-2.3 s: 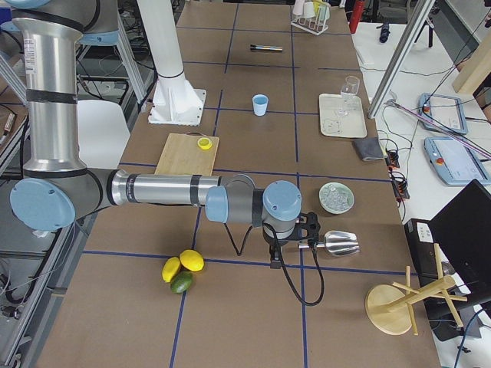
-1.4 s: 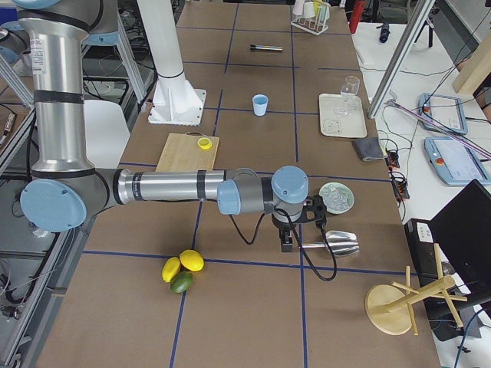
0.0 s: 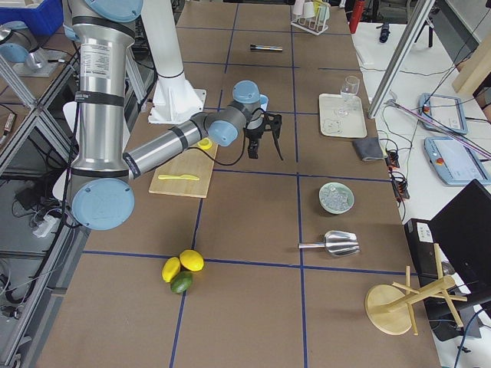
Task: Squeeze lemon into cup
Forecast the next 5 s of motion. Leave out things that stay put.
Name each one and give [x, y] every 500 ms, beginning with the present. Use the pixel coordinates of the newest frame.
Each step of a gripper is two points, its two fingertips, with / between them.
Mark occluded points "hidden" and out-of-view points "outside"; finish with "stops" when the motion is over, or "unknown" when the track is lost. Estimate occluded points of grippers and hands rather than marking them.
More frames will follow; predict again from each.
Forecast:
robot's right gripper: [259, 139]/[256, 158] [239, 133]/[236, 149] [218, 132]/[216, 147] [208, 132]/[206, 147] [206, 135]/[204, 149] [205, 135]/[204, 150] [207, 136]/[205, 150] [207, 137]/[205, 151] [207, 139]/[206, 149] [210, 139]/[209, 148] [212, 138]/[211, 147]

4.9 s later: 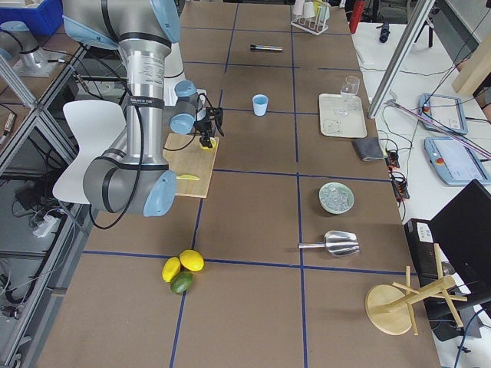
yellow lemon slice: [209, 141] [210, 139] [212, 134] [216, 128] [223, 120] [238, 106] [253, 93] [259, 93] [261, 95] [260, 96] hidden
robot's right gripper: [212, 138]/[211, 148] [212, 137]/[212, 143] [212, 131]/[212, 135] [217, 126]/[216, 131] [222, 117]/[221, 123] [237, 96]/[236, 102] [254, 89]/[253, 94] [265, 87]/[264, 92] [262, 91]/[262, 96] [262, 90]/[261, 98] [262, 86]/[261, 98]

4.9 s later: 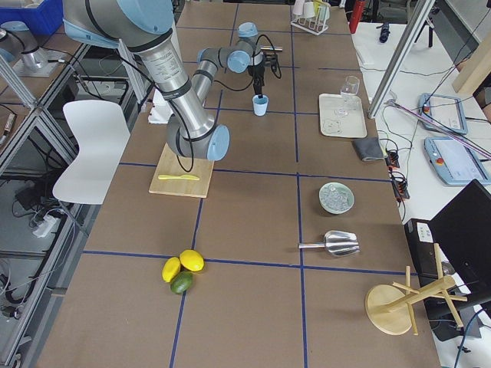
robot's left gripper: outside/[287, 3] outside/[288, 6] [285, 15]/[282, 21] [278, 26]/[276, 33] [273, 33]/[272, 41] [272, 39]/[271, 46] [274, 42]/[273, 49] [274, 43]/[273, 50] [273, 44]/[272, 51] stops
robot's right gripper: [262, 87]/[261, 98] [267, 87]/[266, 100] [281, 101]/[282, 115] [293, 128]/[297, 145] [296, 156]/[302, 177] [297, 168]/[303, 190] stops

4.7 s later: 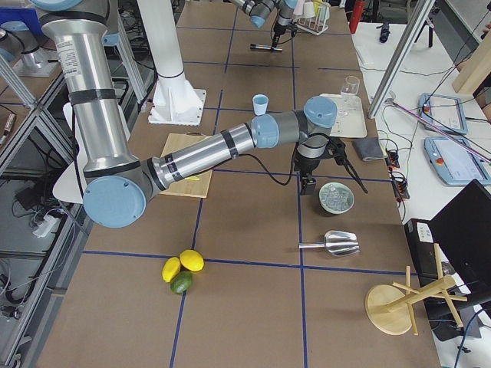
steel muddler with black tip: [266, 48] [271, 42] [278, 41] [284, 41] [291, 41] [288, 45] [284, 49] [280, 55] [276, 63] [273, 71] [268, 78]
robot's left gripper: [272, 47]/[271, 51] [276, 44]/[275, 46] [293, 28]/[292, 30] [300, 28]/[299, 31] [299, 34]/[298, 37] [299, 32]/[297, 34] [290, 42]/[287, 44] [286, 45]/[284, 47] [279, 57]/[277, 59] [277, 64]/[274, 66] [274, 69]/[271, 72]
robot's right gripper: [296, 171]/[303, 193] [297, 171]/[303, 193] [300, 173]/[308, 194] [297, 177]/[304, 199] [295, 180]/[301, 201] [285, 188]/[290, 210] [274, 211]/[276, 236] [270, 224]/[270, 251] stops

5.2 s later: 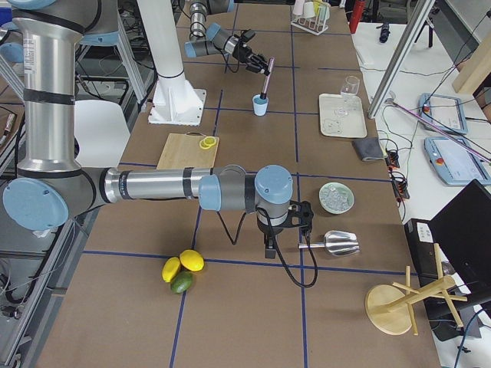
steel muddler with black tip: [267, 80] [266, 83] [265, 87] [264, 89] [264, 84] [265, 69] [274, 55] [273, 51] [271, 47] [268, 45] [264, 44]
robot's left gripper: [272, 71]/[270, 73] [270, 75]/[267, 78] [269, 79]/[267, 82] [269, 81]/[267, 84] [268, 76]/[266, 78] [268, 60]/[265, 63] [283, 46]/[279, 49] [288, 43]/[285, 45] [275, 44]/[272, 46] [272, 39]/[270, 40] [270, 39]/[270, 41]

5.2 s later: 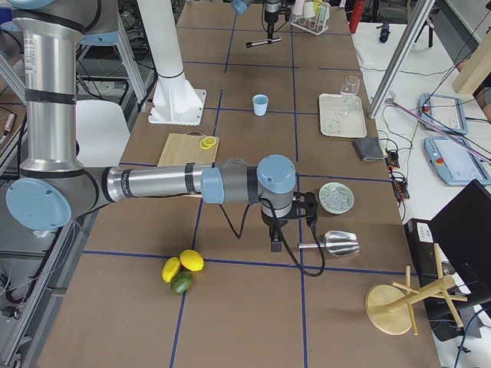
robot's left gripper: [270, 41]/[270, 43] [271, 42]/[270, 46] [270, 43]/[270, 46] [271, 42]/[271, 46] [272, 38]/[272, 48] [284, 27]/[285, 37] [297, 8]/[298, 18] outside outside outside outside
robot's right gripper: [275, 219]/[276, 246] [275, 219]/[276, 246] [276, 217]/[278, 244] [277, 215]/[279, 242] [277, 215]/[279, 242] [277, 215]/[278, 242] [276, 216]/[277, 243] [274, 217]/[275, 244] [271, 216]/[271, 243] [266, 215]/[267, 243] [264, 219]/[263, 246]

